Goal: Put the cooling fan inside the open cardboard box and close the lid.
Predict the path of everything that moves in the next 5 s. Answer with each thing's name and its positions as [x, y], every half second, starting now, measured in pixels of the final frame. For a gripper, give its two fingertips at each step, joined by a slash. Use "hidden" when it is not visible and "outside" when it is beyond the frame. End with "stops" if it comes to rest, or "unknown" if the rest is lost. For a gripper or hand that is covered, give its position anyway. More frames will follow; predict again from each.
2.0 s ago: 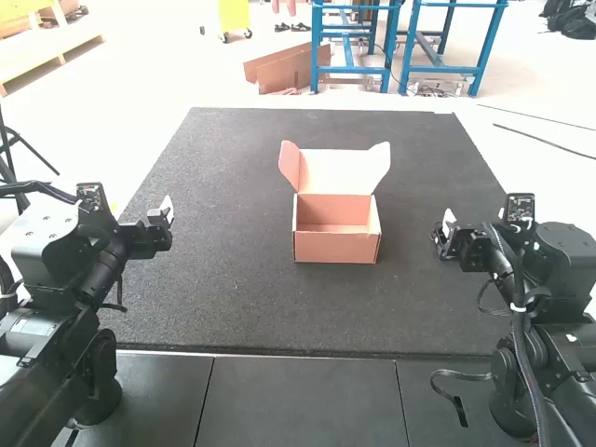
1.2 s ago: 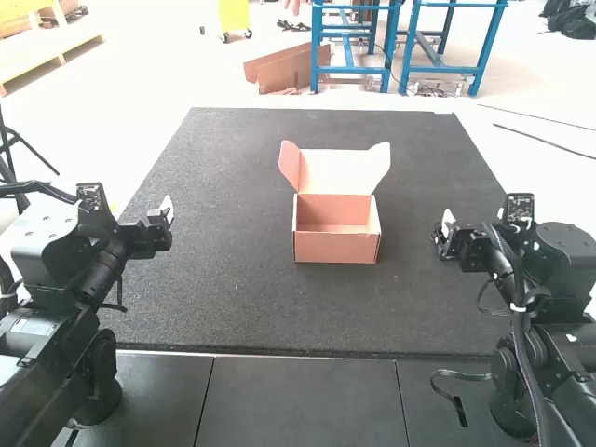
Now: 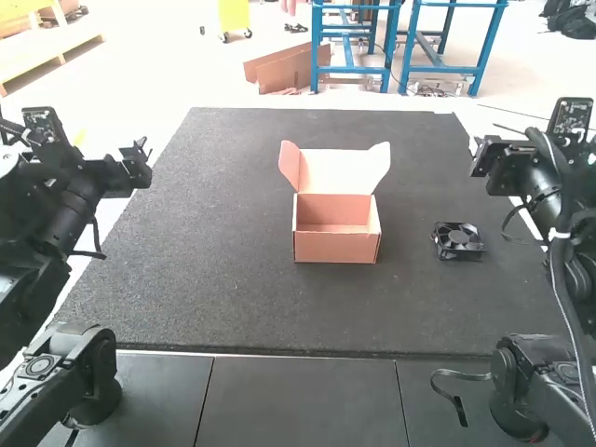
robot's left gripper: [85, 138]/[142, 131] [104, 121]/[159, 115] [133, 129]/[184, 127] [146, 137]/[195, 139] [149, 137]/[196, 138] [149, 138]/[197, 139] [149, 139]/[196, 141] [147, 141]/[195, 143] [146, 143]/[194, 144] stops
robot's right gripper: [478, 135]/[537, 134] [476, 105]/[532, 113] [464, 120]/[514, 125] [502, 161]/[552, 161] [487, 193]/[530, 192] [485, 218]/[525, 217] [480, 231]/[520, 230] [479, 229]/[518, 228] [475, 239]/[513, 238] [479, 244]/[502, 245] [479, 243]/[479, 243]

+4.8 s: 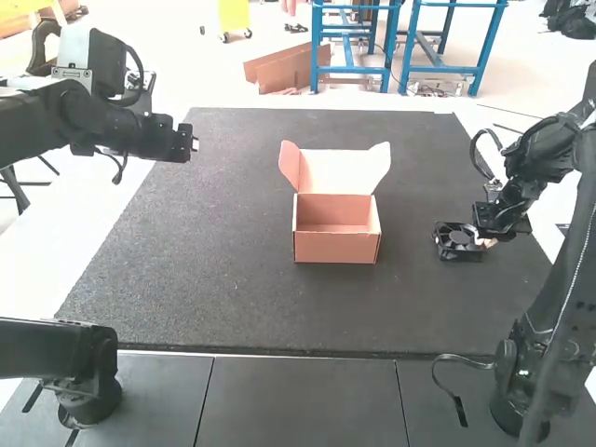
black cooling fan: [459, 241] [461, 220] [463, 198] [415, 183] [373, 177] [343, 187] [336, 198] [335, 210] [338, 221] [341, 233] [341, 233]
robot's left gripper: [144, 145]/[193, 147] [144, 148]/[192, 150] [144, 162]/[192, 164] [141, 170]/[190, 173] [140, 173]/[188, 176] [136, 167]/[186, 170] [136, 168]/[186, 171] [136, 168]/[186, 171] [137, 166]/[186, 169] [145, 163]/[193, 163] [182, 147]/[225, 149]
robot's right gripper: [479, 244]/[484, 244] [481, 236]/[481, 236] [493, 201]/[493, 201] [442, 191]/[442, 191] [396, 185]/[396, 185] [362, 189]/[362, 189] [358, 197]/[358, 197] [357, 209]/[357, 209] [343, 214]/[366, 217] [346, 146]/[378, 156] [391, 112]/[427, 127]

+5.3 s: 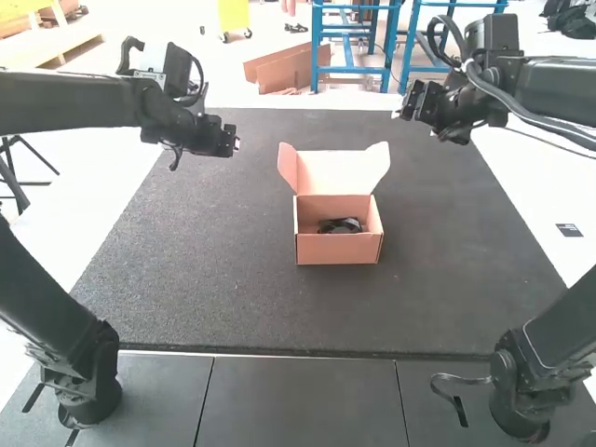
robot's left gripper: [192, 145]/[233, 147] [205, 148]/[244, 148] [222, 149]/[260, 149] [250, 148]/[286, 149] [253, 150]/[289, 151] [253, 152]/[290, 153] [253, 152]/[290, 153] [253, 152]/[290, 153] [267, 158]/[303, 160] [267, 167]/[303, 170] [266, 170]/[302, 173]
robot's right gripper: [395, 116]/[432, 129] [387, 118]/[422, 129] [384, 125]/[419, 134] [383, 131]/[417, 141] [383, 131]/[412, 139] [379, 140]/[401, 146] [374, 142]/[389, 146] [379, 148]/[382, 149] [380, 152]/[380, 152] [376, 158]/[376, 158] [375, 175]/[375, 175]

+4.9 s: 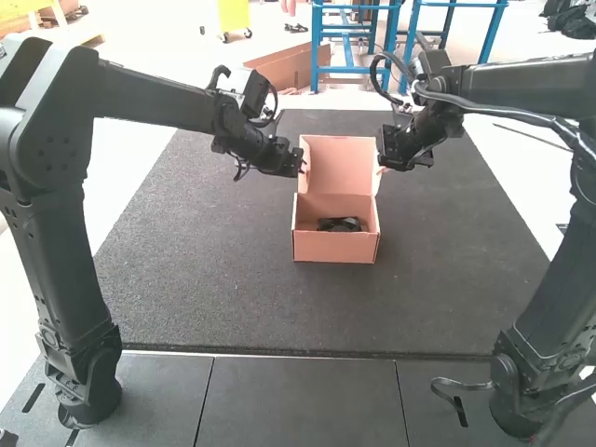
cardboard box with hinged lid: [336, 200] [336, 201] [337, 204] [338, 206] [339, 209] [339, 209] [339, 209] [339, 212] [338, 217] [337, 223] [337, 226]
robot's left gripper: [266, 169]/[303, 171] [264, 173]/[301, 176] [260, 185]/[297, 189] [254, 183]/[291, 188] [243, 142]/[282, 146] [263, 124]/[301, 129] [277, 128]/[315, 133] [284, 148]/[321, 156] [282, 163]/[318, 173] [280, 190]/[315, 201] [283, 197]/[318, 209]
robot's right gripper: [377, 170]/[377, 170] [375, 187]/[375, 187] [379, 218]/[379, 218] [368, 214]/[394, 214] [365, 203]/[403, 202] [397, 135]/[439, 137] [427, 131]/[472, 132] [431, 139]/[475, 140] [429, 141]/[473, 143] [428, 152]/[471, 154] [427, 153]/[470, 155]

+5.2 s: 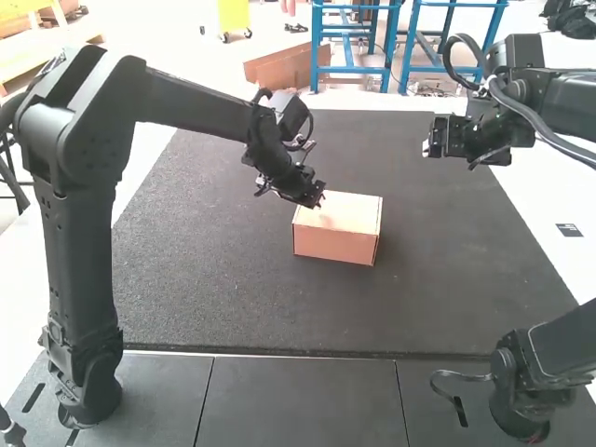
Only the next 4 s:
robot's left gripper: [284, 194]/[319, 205] [272, 110]/[312, 116] [223, 40]/[269, 43] [173, 86]/[224, 88] [138, 133]/[191, 134] [128, 168]/[181, 170] [133, 182]/[184, 182] [106, 200]/[159, 193] [106, 210]/[158, 203]
robot's right gripper: [427, 153]/[470, 155] [427, 147]/[470, 150] [438, 114]/[486, 112] [449, 123]/[501, 118] [469, 137]/[526, 134] [462, 182]/[516, 179] [461, 196]/[517, 192] [458, 205]/[511, 204] [456, 214]/[507, 215]

